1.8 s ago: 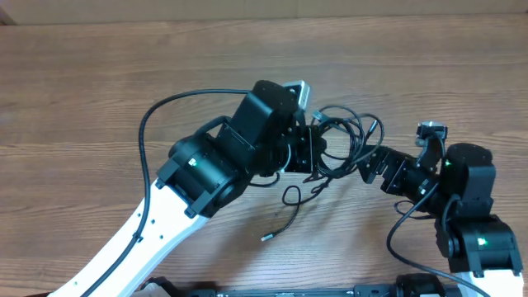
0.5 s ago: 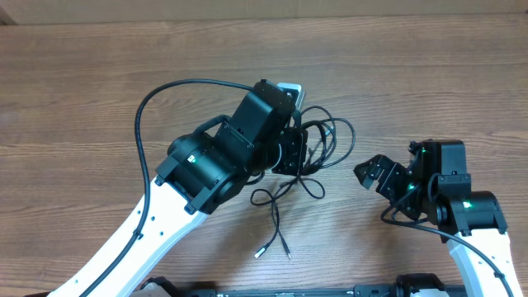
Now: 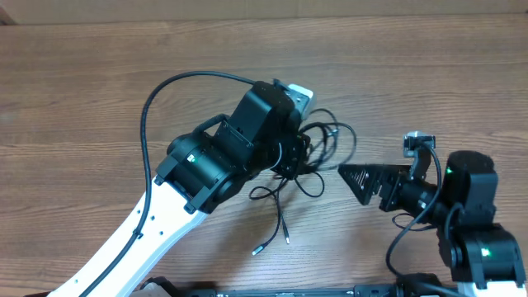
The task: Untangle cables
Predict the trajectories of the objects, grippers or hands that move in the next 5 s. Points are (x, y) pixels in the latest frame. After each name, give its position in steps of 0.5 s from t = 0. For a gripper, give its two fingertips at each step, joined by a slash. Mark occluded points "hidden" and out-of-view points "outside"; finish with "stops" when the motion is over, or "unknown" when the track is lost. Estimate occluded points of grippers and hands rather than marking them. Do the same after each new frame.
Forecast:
black cable with black plugs: (320, 151) (340, 165) (345, 164) (351, 163) (351, 159) (350, 157) (348, 158) (343, 173) (342, 189) (341, 198) (343, 192)
black cable with silver plugs: (300, 172) (315, 183) (321, 180) (327, 177) (328, 171) (328, 168) (327, 168) (318, 181) (317, 195) (315, 203) (314, 199)
thin black cable: (308, 167) (326, 180) (332, 182) (338, 183) (338, 180) (337, 177) (334, 178) (328, 188) (330, 200) (331, 208) (330, 205)
robot's left gripper: (301, 140)/(301, 141) (330, 157)/(330, 157) (316, 142)/(346, 178) (297, 151)/(334, 181) (300, 156)/(336, 163) (306, 157)/(332, 159) (319, 158)/(319, 158) (316, 162)/(316, 162) (314, 159)/(314, 159) (314, 147)/(314, 147) (301, 160)/(303, 161)
robot's right gripper: (342, 168)/(369, 167) (335, 177)/(351, 164) (341, 173)/(342, 172) (348, 164)/(349, 164) (349, 158)/(350, 158) (345, 159)/(345, 159) (344, 161)/(344, 161) (339, 170)/(347, 167) (338, 171)/(356, 169) (350, 173)/(377, 180) (350, 151)/(373, 154)

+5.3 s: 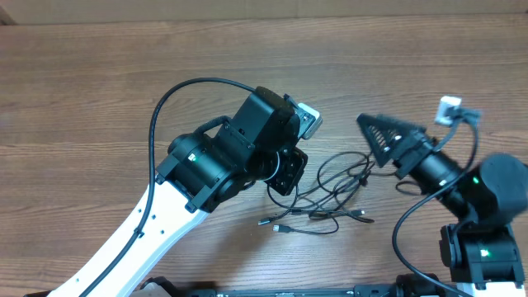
black cable with black plugs: (347, 181) (386, 128) (433, 91) (454, 101) (452, 103) (452, 103) (432, 94) (412, 85) (380, 72) (345, 58) (282, 58)
black cable with silver plugs: (314, 194) (328, 172) (346, 163) (373, 183) (368, 186) (368, 186) (350, 177) (332, 168) (315, 163) (311, 163) (301, 162)
thin black cable: (329, 200) (338, 179) (355, 170) (363, 206) (356, 204) (356, 204) (346, 194) (336, 185) (327, 173) (322, 174) (314, 174)
robot's left gripper: (299, 161)/(302, 163) (292, 159)/(303, 167) (284, 139)/(326, 163) (286, 137)/(330, 159) (329, 128)/(363, 157) (402, 119)/(412, 156) (428, 151)/(430, 163) (392, 113)/(392, 113) (351, 69)/(351, 69) (322, 26)/(322, 26) (225, 8)/(225, 8)
robot's right gripper: (362, 116)/(376, 115) (402, 23)/(396, 24) outside outside outside outside outside outside (448, 22)/(445, 59) (426, 72)/(459, 97) (422, 86)/(457, 109)

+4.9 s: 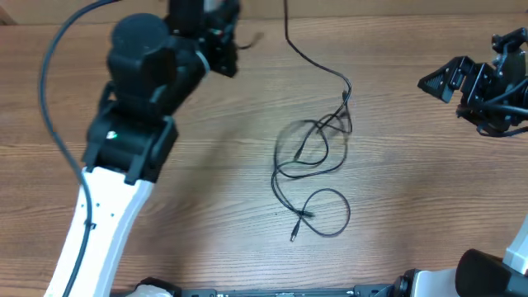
black cable with black plugs: (305, 54) (188, 76) (194, 116) (159, 138) (124, 161) (88, 178) (61, 188) (51, 200) (51, 200) (52, 204) (56, 210)
black cable with silver plugs: (305, 162) (286, 161) stops
thin black cable: (317, 175) (305, 171) stops
robot's left gripper: (238, 7)/(238, 7) (191, 2)/(191, 2) (138, 33)/(138, 33) (83, 83)/(83, 83) (37, 119)/(38, 119) outside outside outside outside outside (23, 239)/(15, 192)
robot's right gripper: (421, 87)/(456, 110) (423, 86)/(459, 109) (424, 87)/(460, 109) (426, 87)/(464, 110) (426, 90)/(464, 113) (427, 93)/(466, 115) stops

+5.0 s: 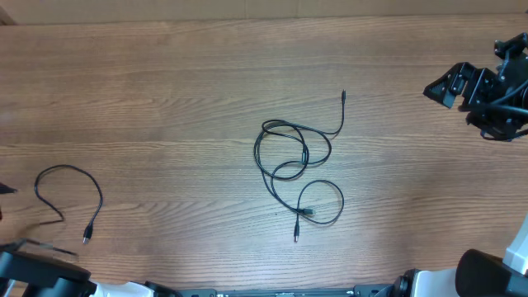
black cable with black plugs: (56, 210) (62, 219) (62, 219) (61, 220) (60, 221) (54, 221) (48, 221) (38, 221) (31, 221) stops
robot's left gripper: (23, 239)/(15, 192) (31, 242)/(24, 195) (74, 189)/(99, 152) (90, 179)/(128, 152) (102, 210)/(136, 184) (96, 234)/(127, 205) (72, 251)/(102, 220) (44, 263)/(64, 226) (12, 243)/(30, 204) (5, 224)/(23, 183) (101, 145)/(127, 118)

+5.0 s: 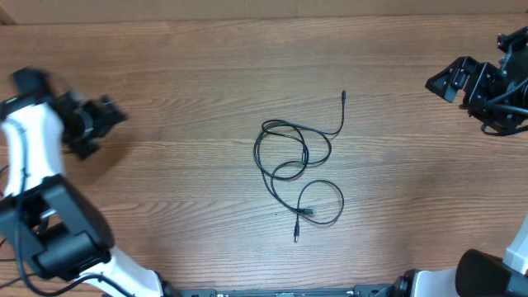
black cable with silver plugs: (286, 161) (286, 161) (291, 163) (296, 165) (297, 166) (297, 167) (292, 160) (283, 149) (252, 119) (180, 123) (105, 151)
robot's left gripper: (109, 141)/(137, 115) (234, 109)/(269, 105) (269, 131)/(306, 125) (275, 151)/(305, 145) (274, 153)/(298, 148) (279, 156)/(306, 153) (291, 153)/(291, 153) (292, 90)/(292, 90) outside outside outside

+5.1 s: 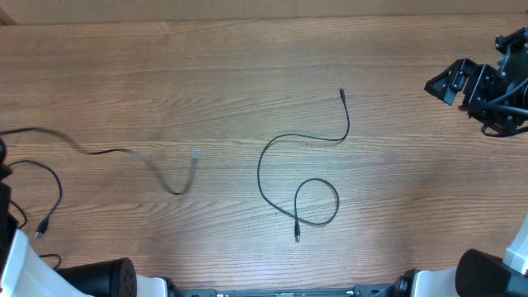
black cable with silver plugs: (95, 155) (62, 172) (58, 144) (68, 138) (78, 133) (87, 128) (92, 130) (96, 131) stops
robot's left gripper: outside outside (7, 49)/(7, 49) (123, 75)/(123, 75) (122, 75)/(122, 75) (92, 82)/(94, 81) (67, 101)/(94, 69) (88, 90)/(120, 64) (123, 66)/(164, 51) (121, 109)/(165, 97) (124, 161)/(167, 151)

